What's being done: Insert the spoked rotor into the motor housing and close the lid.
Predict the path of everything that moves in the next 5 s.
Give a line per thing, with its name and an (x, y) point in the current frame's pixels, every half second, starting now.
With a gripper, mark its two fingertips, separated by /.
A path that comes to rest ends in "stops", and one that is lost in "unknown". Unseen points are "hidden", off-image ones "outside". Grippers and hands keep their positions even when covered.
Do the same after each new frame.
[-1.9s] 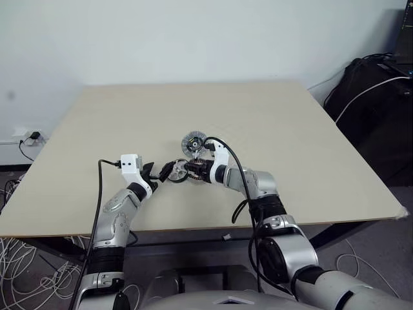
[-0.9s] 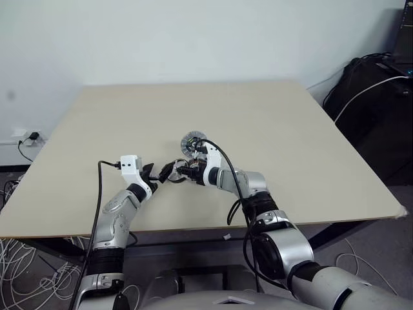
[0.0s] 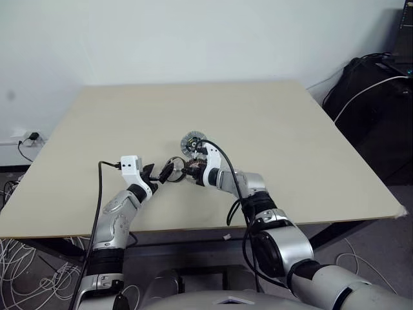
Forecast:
spoked metal rotor: (176, 169) (185, 161) (196, 165) (196, 167) stops
left gripper: (155, 164)/(174, 163) (163, 162)/(181, 167) (170, 173)/(188, 183) (174, 176)/(192, 186) (174, 176)/(192, 187) (175, 176)/(193, 187) (177, 176)/(195, 187) stops
right gripper: (181, 170)/(183, 172) (193, 163)/(195, 165) (205, 166)/(207, 168) (206, 169)/(209, 171) (203, 164)/(207, 170) (208, 162)/(216, 163) (201, 165)/(209, 162) (193, 168)/(200, 163) (189, 166)/(199, 164) (194, 173)/(201, 168) (203, 184)/(208, 174)

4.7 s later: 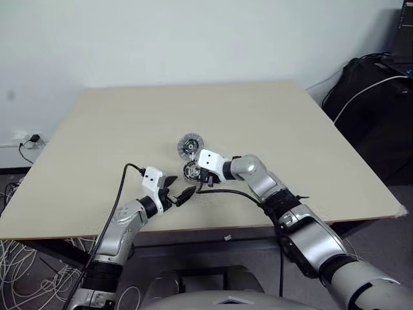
spoked metal rotor: (196, 170) (197, 170) (197, 170) (197, 170) (198, 170) (203, 168) (207, 167) (216, 176) (220, 187) (220, 186) (215, 185)
round motor housing: (196, 173) (197, 173) (197, 173) (197, 173) (198, 172) (203, 170) (207, 169) (216, 178) (220, 189) (220, 189) (215, 188)
round gray motor lid: (190, 147) (192, 147) (192, 147) (191, 147) (195, 146) (205, 144) (216, 141) (233, 153) (241, 169) (243, 172) (238, 172)
right gripper: (198, 178)/(202, 170) (206, 187)/(212, 176) (205, 189)/(210, 177) (204, 189)/(206, 176) (206, 188)/(207, 174) (207, 185)/(208, 172) (209, 181)/(209, 170) (214, 184)/(215, 172) (212, 192)/(215, 180) (211, 192)/(214, 181) (204, 189)/(207, 180)

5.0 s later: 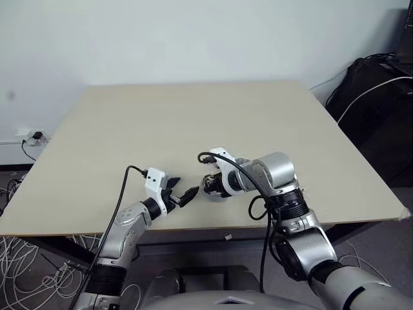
round gray motor lid: (238, 172) (235, 173) (234, 173) (234, 173) (234, 173) (234, 173) (230, 176) (221, 182) (215, 188) stops
right gripper: (204, 189)/(207, 180) (199, 187)/(206, 187) (192, 180)/(203, 182) (199, 138)/(212, 125) (239, 144)/(242, 135) (254, 184)/(254, 170) (238, 177)/(236, 172) (219, 180)/(220, 177) (207, 182)/(210, 179) (204, 170)/(206, 166) (209, 185)/(217, 166)

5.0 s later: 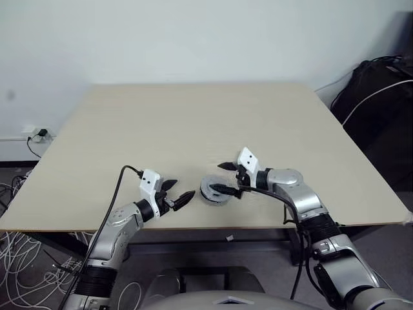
left gripper: (177, 180)/(196, 191) (177, 180)/(196, 191) (177, 180)/(194, 190) (176, 180)/(194, 191) (176, 180)/(194, 191) (176, 180)/(194, 191) (177, 181)/(194, 191) (176, 183)/(193, 193) (181, 169)/(198, 183) (200, 175)/(206, 184) (209, 180)/(210, 182)
right gripper: (209, 185)/(217, 166) (210, 192)/(216, 170) (211, 197)/(216, 177) (211, 196)/(215, 177) (210, 196)/(214, 177) stops

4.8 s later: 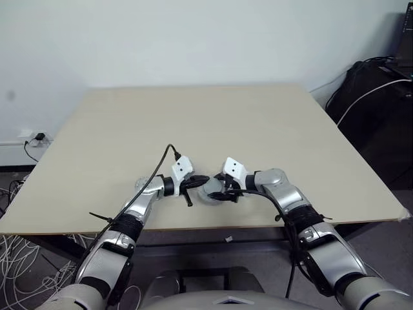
left gripper: (208, 177)/(210, 179) (209, 184)/(210, 186) (211, 187)/(212, 189) (212, 187)/(214, 189) stops
right gripper: (208, 195)/(214, 177) (207, 195)/(214, 177) (208, 195)/(214, 177) (209, 197)/(216, 177) (214, 195)/(222, 175) (223, 182)/(235, 167) (230, 172)/(246, 168) (227, 179)/(243, 182) (222, 181)/(237, 188) (217, 180)/(231, 190) (213, 182)/(225, 194)

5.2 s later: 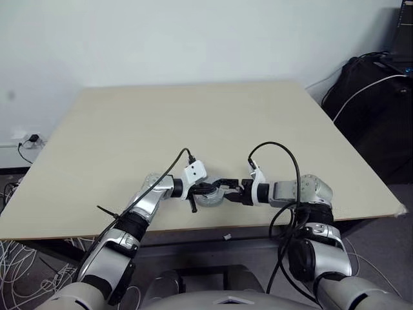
round gray motor lid: (209, 189) (207, 189) (207, 188) (207, 187) (206, 187) (205, 186) (203, 186) (204, 190) (199, 187) stops
left gripper: (214, 187)/(216, 189) (212, 185)/(213, 187) (205, 184)/(206, 186) (199, 183)/(200, 185) (196, 183)/(197, 185) (195, 183)/(197, 184) (196, 182)/(197, 184) (200, 183)/(201, 185) (197, 180)/(199, 182) stops
right gripper: (212, 184)/(223, 196) (212, 180)/(222, 192) (211, 180)/(222, 192) (210, 180)/(221, 192) (208, 180)/(220, 191) (207, 177)/(220, 189) (205, 176)/(218, 189) (201, 183)/(216, 196) (205, 184)/(216, 193) stops

